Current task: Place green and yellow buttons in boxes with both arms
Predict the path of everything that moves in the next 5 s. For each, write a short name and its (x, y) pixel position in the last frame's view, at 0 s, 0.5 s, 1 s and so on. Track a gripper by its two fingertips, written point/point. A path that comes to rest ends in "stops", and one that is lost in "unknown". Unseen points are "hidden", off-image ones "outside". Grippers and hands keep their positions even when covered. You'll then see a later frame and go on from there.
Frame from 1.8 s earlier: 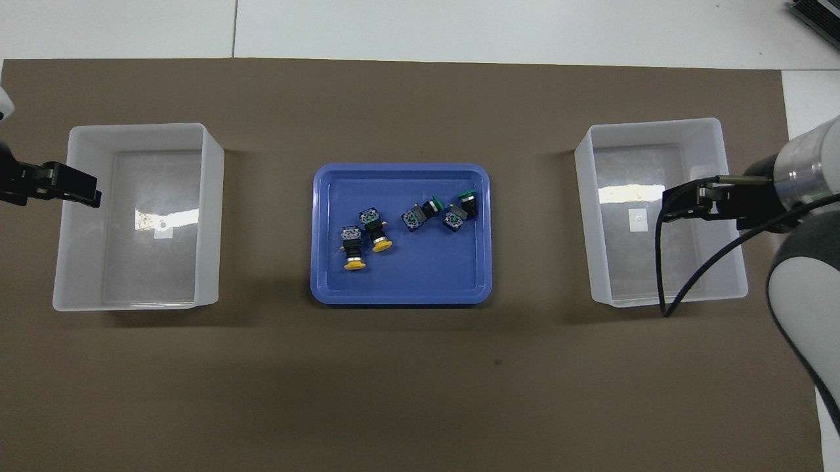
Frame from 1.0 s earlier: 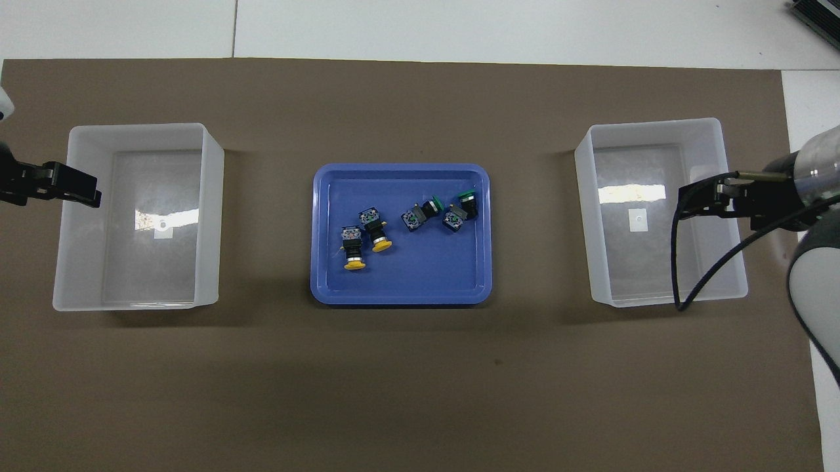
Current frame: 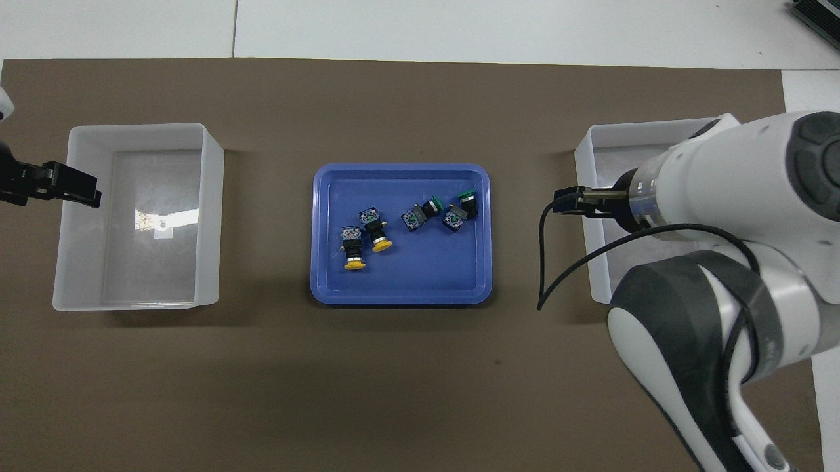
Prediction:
green push button: (421, 214) (421, 214) (421, 214) hidden hidden hidden hidden hidden hidden (635, 195) (641, 191)
robot's left gripper: (91, 198)/(21, 197) (91, 198)/(21, 197) (91, 198)/(21, 197) (91, 198)/(21, 197) (91, 198)/(21, 197) (91, 198)/(21, 197) (91, 198)/(21, 197) (91, 198)/(21, 197) (91, 198)/(21, 197) (115, 201)/(46, 197) (166, 207)/(103, 205)
robot's right gripper: (627, 212)/(565, 207) (558, 207)/(505, 191) (484, 211)/(439, 188) (437, 228)/(401, 197) (435, 232)/(404, 198) (428, 233)/(404, 204) (423, 223)/(411, 208) (486, 215)/(470, 199) (573, 216)/(552, 206) (638, 214)/(615, 211) (656, 206)/(635, 209)

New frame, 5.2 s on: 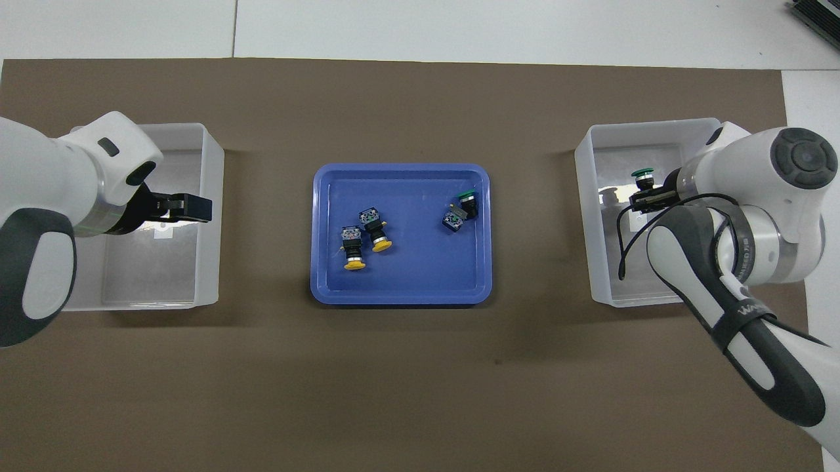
green push button: (644, 187) (632, 184) (628, 188) (627, 189) hidden (627, 189) (627, 189) (627, 189) (627, 189) (627, 189) hidden
black button contact block: (454, 218) (454, 218) (454, 218) (454, 218) (454, 218) hidden hidden hidden hidden hidden (577, 188)
yellow push button: (352, 248) (352, 248) (352, 248) (352, 248) (352, 248) (353, 248) (361, 246) (361, 244) (309, 218) (219, 193) (158, 195)
robot's left gripper: (199, 213)/(137, 213) (234, 209)/(174, 213) (308, 206)/(257, 214) (343, 222)/(296, 230) (362, 238)/(317, 243) (361, 241)/(328, 244) (370, 239)/(346, 243) (367, 237)/(346, 240) (326, 209)/(303, 213) (221, 184)/(196, 186) (165, 188)/(140, 188)
robot's right gripper: (659, 199)/(638, 204) (642, 194)/(624, 198) (668, 178)/(621, 187) (627, 183)/(575, 173) (542, 193)/(497, 172) (485, 213)/(445, 191) (472, 218)/(440, 200) (465, 216)/(449, 207) (491, 199)/(473, 189) (507, 199)/(487, 191) (595, 182)/(572, 178)

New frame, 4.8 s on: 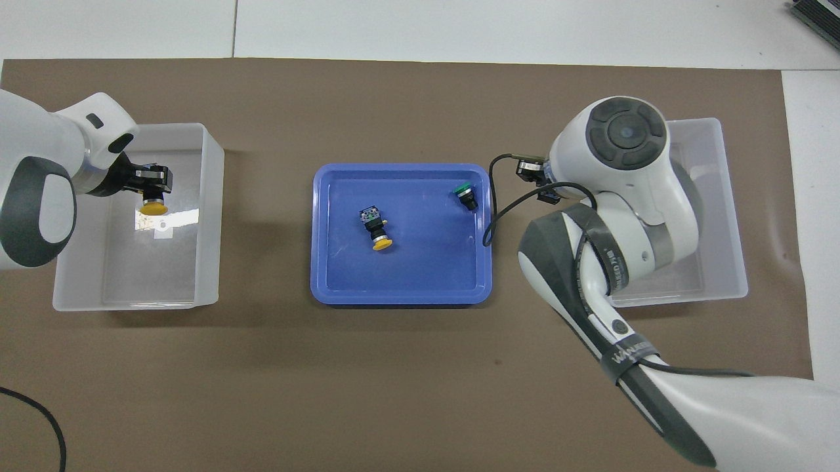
black button contact block: (550, 191) (638, 181) (651, 189) (651, 193) (652, 199) (652, 199) hidden (652, 199) stops
yellow push button: (154, 190) (167, 207) (171, 216) (181, 223) (181, 223) (181, 223) (181, 223) (181, 223) (181, 223) hidden hidden
robot's left gripper: (164, 185)/(139, 185) (176, 201)/(153, 201) (180, 212)/(157, 211) (187, 211)/(143, 209) (181, 194)/(130, 191) (183, 172)/(129, 165) (223, 163)/(167, 162) (271, 172)/(216, 177) stops
robot's right gripper: (564, 186)/(542, 181) (654, 177)/(630, 177) (668, 179)/(647, 182) (665, 183)/(645, 186) (675, 187)/(637, 193) (661, 161)/(616, 164) (574, 155)/(530, 158) (493, 177)/(453, 186) (477, 185)/(440, 196) (466, 197)/(446, 204) (485, 179)/(467, 183)

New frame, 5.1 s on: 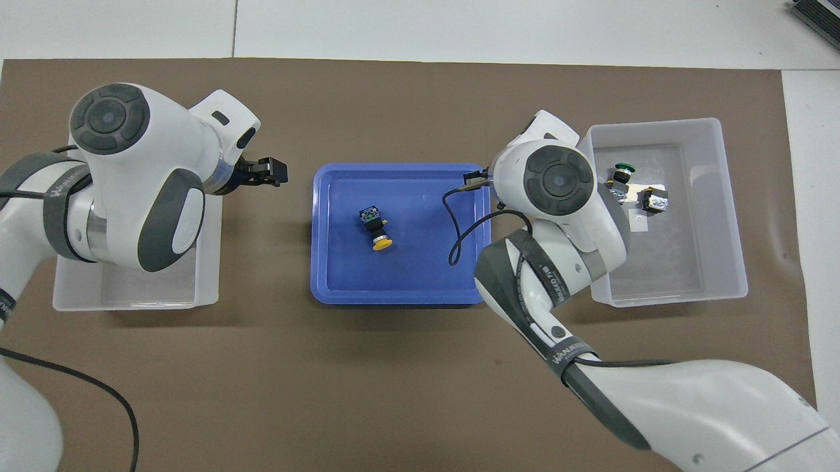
green button head: hidden hidden (669, 162) (663, 159) (659, 160) (652, 164) stops
yellow push button: (375, 229) (375, 229) (375, 229) (376, 229) (378, 227) (369, 216) (325, 185) (244, 157) (174, 155) (139, 175) (129, 214)
robot's left gripper: (274, 179)/(221, 184) (319, 193)/(271, 204) (377, 201)/(336, 218) (395, 218)/(356, 233) (391, 225)/(368, 234) (382, 221)/(369, 227) (338, 180)/(324, 188) (249, 157)/(233, 163) (186, 159)/(169, 163) (151, 180)/(135, 183) (151, 185)/(102, 189)
robot's right gripper: (510, 171)/(491, 174) (627, 162)/(606, 163) (674, 157)/(654, 160) (671, 157)/(652, 160) (669, 156)/(646, 159) (672, 155)/(639, 160) (689, 164)/(637, 168) (683, 201)/(624, 198) (716, 217)/(649, 213) (743, 218)/(672, 212) (732, 230)/(662, 227)

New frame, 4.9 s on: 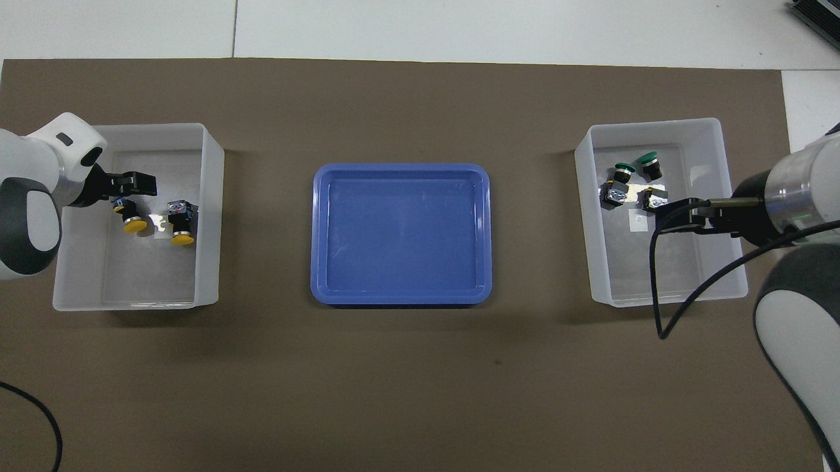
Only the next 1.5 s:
robot's left gripper: (148, 188)/(105, 192) (144, 159)/(88, 160) (151, 155)/(89, 151) (127, 178)/(57, 174)

